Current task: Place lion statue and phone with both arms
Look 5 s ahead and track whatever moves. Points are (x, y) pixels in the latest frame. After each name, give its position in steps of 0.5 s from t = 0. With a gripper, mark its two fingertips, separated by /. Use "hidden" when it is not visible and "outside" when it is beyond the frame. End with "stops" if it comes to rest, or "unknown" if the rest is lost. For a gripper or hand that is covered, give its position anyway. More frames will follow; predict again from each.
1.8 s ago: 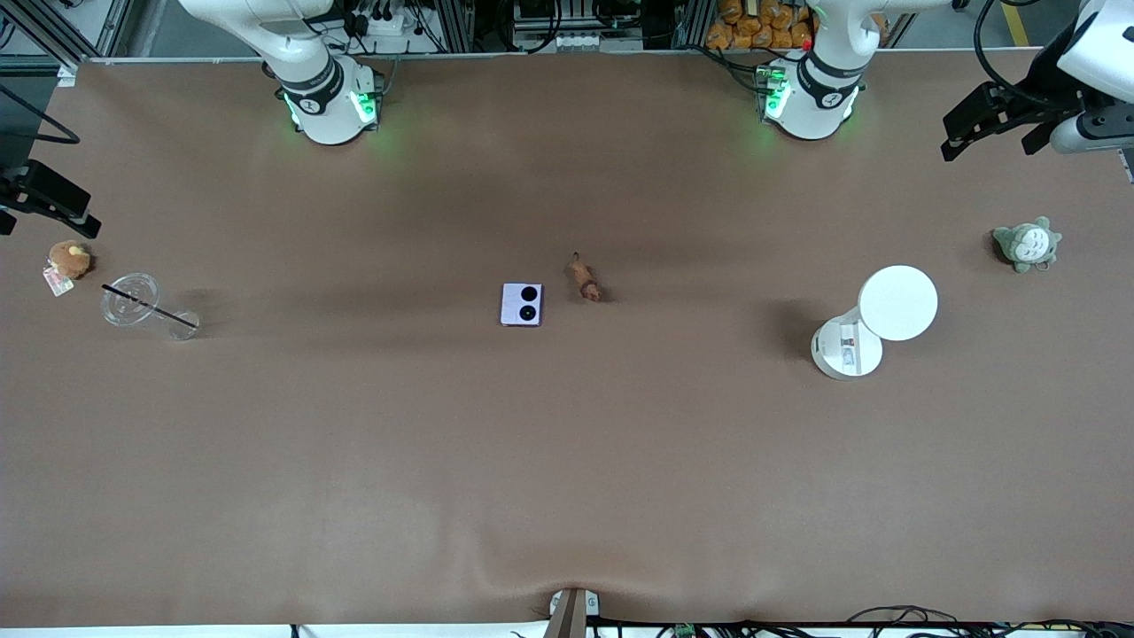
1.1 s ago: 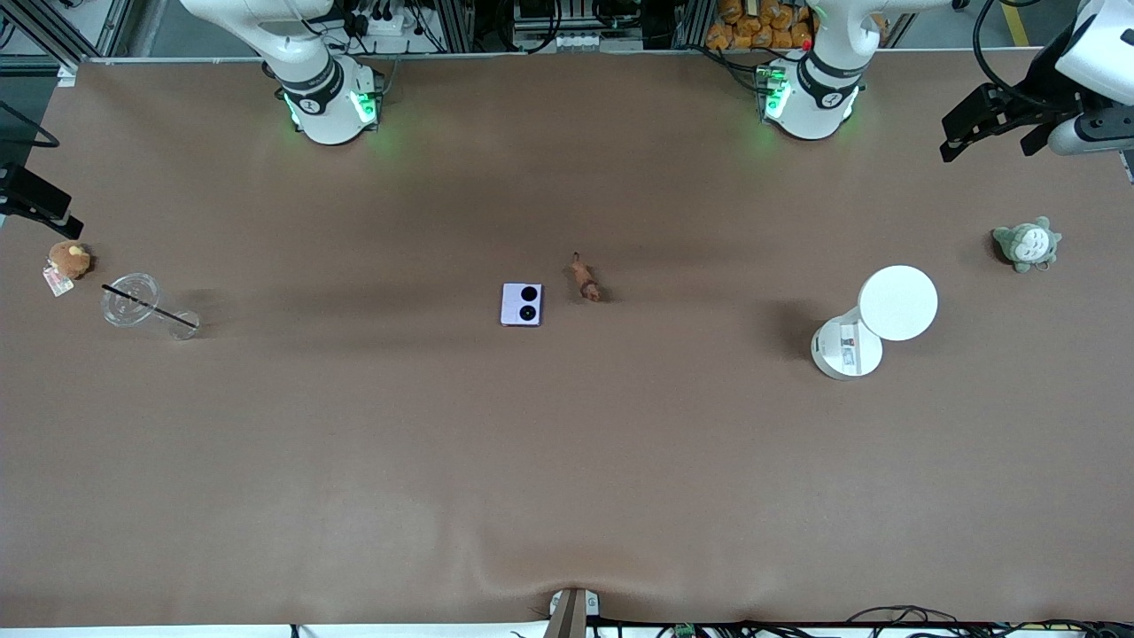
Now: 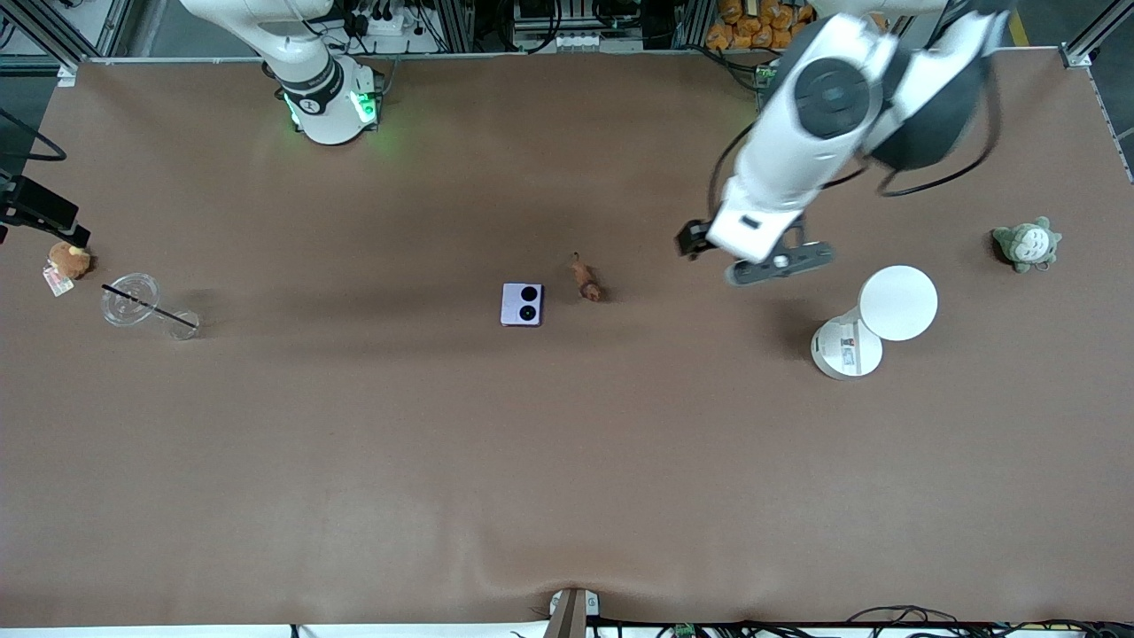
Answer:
robot's left gripper: (696, 255)/(752, 241) (616, 263)/(661, 240) (594, 283)/(633, 256) (578, 289)/(614, 262) (576, 296)/(611, 270) (575, 298)/(604, 276) (586, 301)/(600, 291) (617, 326)/(634, 318) (690, 338)/(708, 333) (733, 336)/(752, 333) (762, 342)/(781, 339)
robot's right gripper: (8, 239)/(85, 241) (8, 244)/(84, 248) (62, 265)/(129, 269) (112, 255)/(170, 257) (162, 240)/(220, 250) (227, 237)/(285, 242) (246, 243)/(304, 245) (278, 262)/(336, 262) (326, 278)/(383, 274) (402, 285)/(455, 279) (467, 298)/(516, 295)

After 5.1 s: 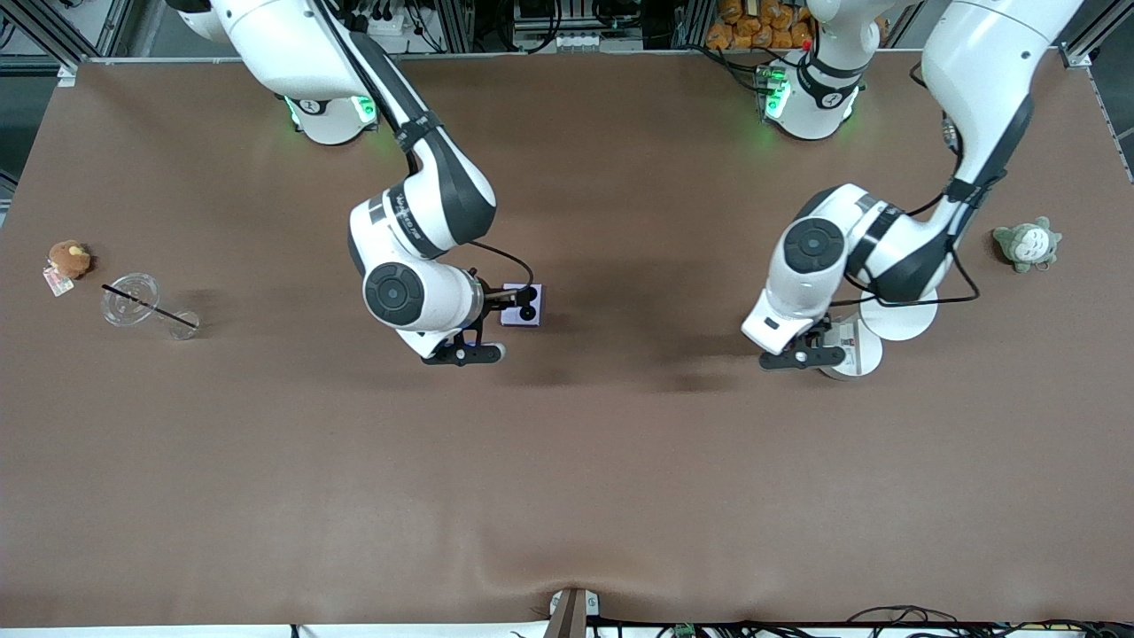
robot's left gripper: (770, 344)/(790, 342) (784, 349)/(804, 347) (778, 351)/(797, 349) (773, 356)/(792, 355) (773, 356)/(792, 356) (776, 356)/(795, 356) (767, 359)/(815, 359) (774, 365)/(828, 364) (793, 363)/(852, 353) (823, 359)/(886, 344) (835, 334)/(905, 321)
robot's right gripper: (470, 302)/(519, 299) (482, 298)/(528, 297) (491, 299)/(536, 300) (493, 303)/(538, 303) (497, 305)/(542, 304) (499, 305)/(543, 304) (495, 308)/(539, 306) (496, 310)/(540, 309) (499, 306)/(542, 306) (502, 310)/(542, 311) (496, 303)/(534, 306)

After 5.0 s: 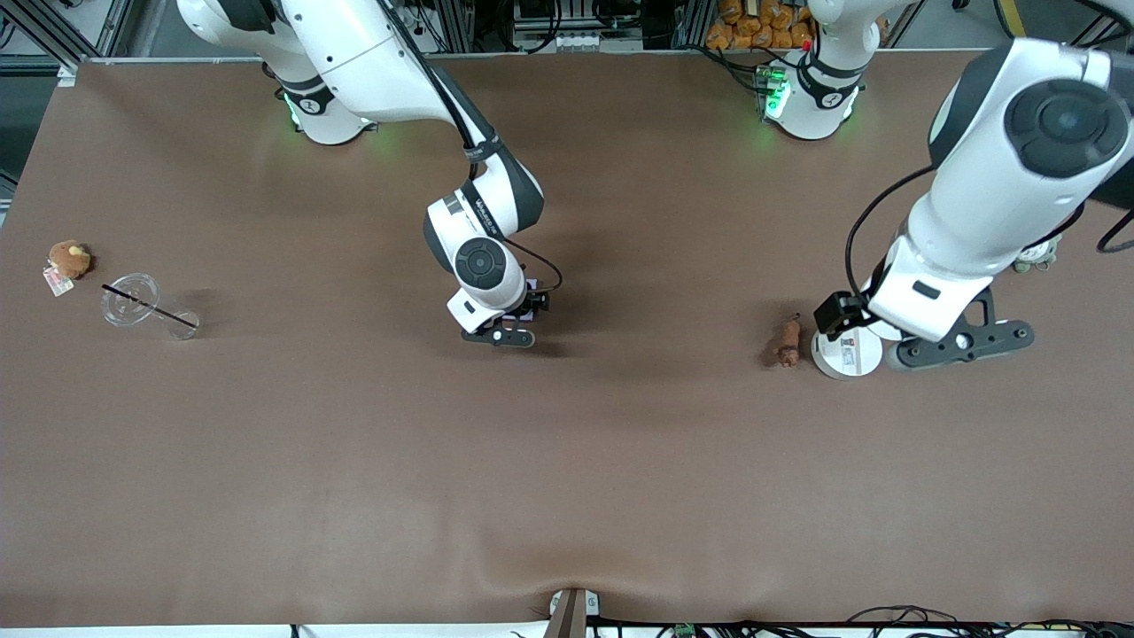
lavender folded phone: (517, 299) (488, 299) (442, 298) (396, 296) (378, 296) (361, 299) (334, 303) (303, 307) (275, 311) (259, 314) (250, 315)
robot's left gripper: (835, 337)/(903, 323) (929, 284)/(1008, 278) (975, 224)/(1053, 217) (971, 201)/(1047, 193) (971, 201)/(1047, 193) (973, 188)/(1050, 180) (957, 188)/(1032, 182) (956, 189)/(1031, 184) (955, 191)/(1030, 185) (953, 196)/(1027, 191) (951, 199)/(1025, 194)
robot's right gripper: (497, 303)/(534, 306) (463, 301)/(502, 307) (420, 300)/(462, 307) (366, 302)/(409, 306) (357, 299)/(400, 303) (337, 306)/(379, 309) (314, 309)/(356, 310) (285, 313)/(326, 313) (258, 315)/(298, 315) (236, 319)/(276, 319) (229, 322)/(269, 322)

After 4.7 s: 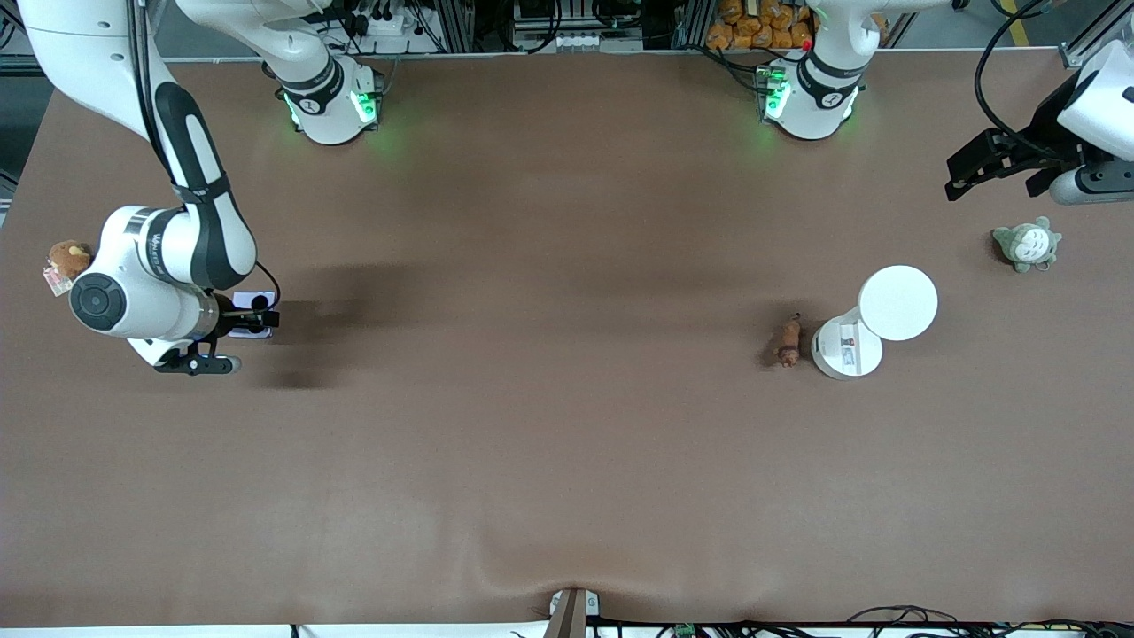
robot's right gripper: (232, 322)/(273, 322) (220, 323)/(259, 322) (225, 321)/(263, 320) (223, 320)/(261, 319) (223, 320)/(263, 319) (214, 327)/(259, 325) (196, 338)/(243, 336) (158, 340)/(209, 337) (101, 358)/(162, 353) (46, 344)/(117, 345) (15, 299)/(92, 299)

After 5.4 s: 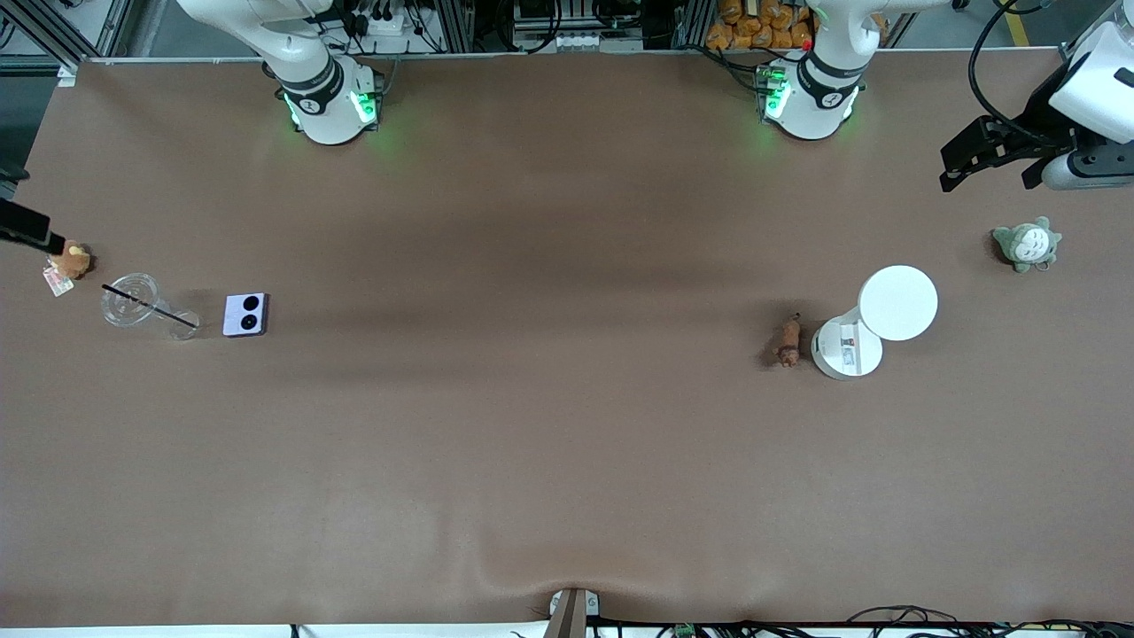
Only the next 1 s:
robot's right gripper: outside/(62, 249) outside/(55, 221) (25, 225)/(96, 221)

